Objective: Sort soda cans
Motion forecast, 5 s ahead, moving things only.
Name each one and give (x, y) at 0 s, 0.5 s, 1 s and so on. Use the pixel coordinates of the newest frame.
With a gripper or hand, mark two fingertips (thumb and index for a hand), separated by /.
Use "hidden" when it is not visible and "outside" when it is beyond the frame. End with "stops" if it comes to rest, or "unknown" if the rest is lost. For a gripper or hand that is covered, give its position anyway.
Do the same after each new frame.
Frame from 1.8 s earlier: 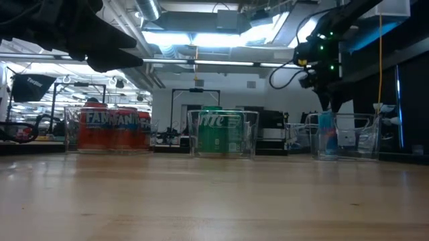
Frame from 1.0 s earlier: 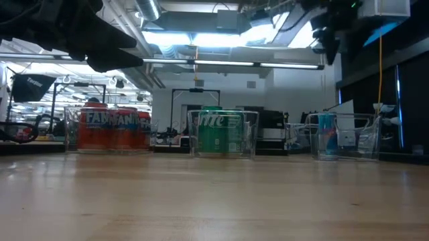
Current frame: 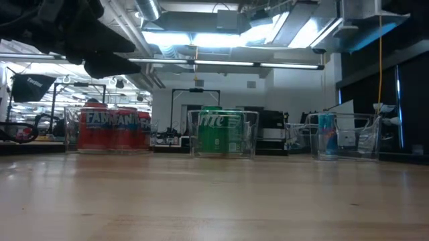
silver and blue slim can: hidden hidden hidden hidden hidden hidden hidden (420, 74) (372, 84) (315, 80) (306, 78)
right gripper: outside outside outside outside outside outside outside outside (334, 76)/(360, 78) (312, 68)/(331, 73) (303, 68)/(318, 73)

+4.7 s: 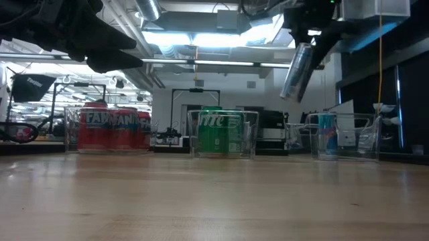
silver and blue slim can: (298, 73) (311, 82) (311, 106) (309, 125) (308, 131) stops
left gripper: (143, 64)/(137, 44) (143, 62)/(137, 44) (147, 68)/(146, 54) (149, 71)/(151, 61) stops
right gripper: (297, 63)/(312, 69) (308, 72)/(322, 76) (308, 97)/(321, 100) (306, 115)/(319, 117) (304, 121)/(318, 123) (304, 123)/(318, 125) (303, 123)/(319, 124) (305, 118)/(320, 119) (307, 106)/(320, 106) (298, 73)/(317, 72) (305, 30)/(339, 22)

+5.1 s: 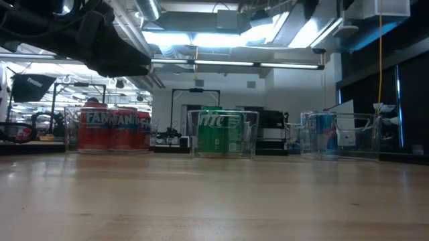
tall white can: hidden hidden hidden hidden hidden hidden hidden hidden hidden (425, 64) (382, 68)

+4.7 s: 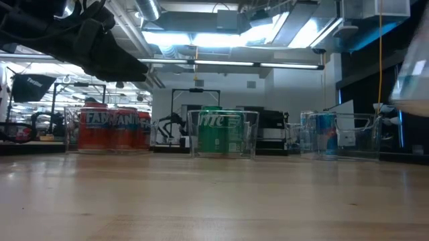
tall white can: (425, 64) (354, 72) (312, 83) (313, 101) (314, 118) (313, 128) stops
left gripper: (146, 79)/(149, 68) (146, 79)/(149, 68) (147, 78)/(149, 67) (148, 74)/(150, 65) stops
right gripper: outside outside (307, 66)/(327, 73) (309, 85)/(326, 90) (311, 104)/(325, 108) (310, 114)/(324, 117) (309, 112)/(324, 115) (308, 77)/(324, 78) outside outside outside

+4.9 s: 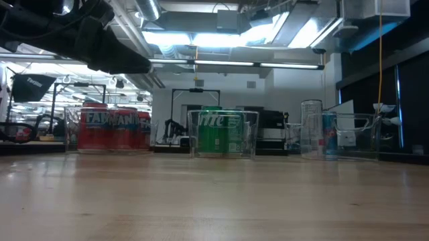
tall white can with red stripe: hidden hidden hidden hidden hidden (396, 42) (322, 52) (322, 75) (334, 101) (324, 121) (318, 127)
right gripper: outside outside outside outside outside outside (317, 31)/(340, 39) (314, 59)/(333, 63) (323, 84)/(341, 88) (315, 103)/(334, 108) (310, 104)/(329, 108)

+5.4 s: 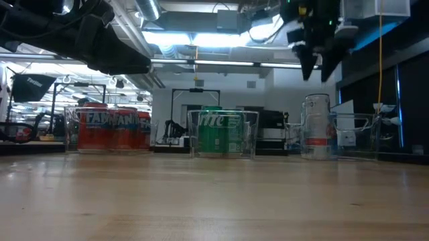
left gripper: (149, 71)/(151, 62) (149, 71)/(151, 62) (149, 70)/(151, 61) (149, 71)/(150, 62) (149, 72)/(148, 62) (146, 69)/(143, 56) (131, 72)/(123, 57) (119, 64)/(109, 47) stops
right gripper: (306, 81)/(324, 82) (278, 32)/(298, 42) (282, 31)/(298, 54) (300, 44)/(315, 68) (318, 57)/(332, 82) (326, 52)/(336, 84) (327, 57)/(336, 85) (330, 52)/(336, 84) (333, 48)/(336, 85) stops
passerby's hand: outside outside outside outside (9, 92)/(13, 96) (56, 98)/(59, 101) (110, 100)/(113, 103) (161, 102)/(164, 105) (202, 103)/(204, 106) outside outside

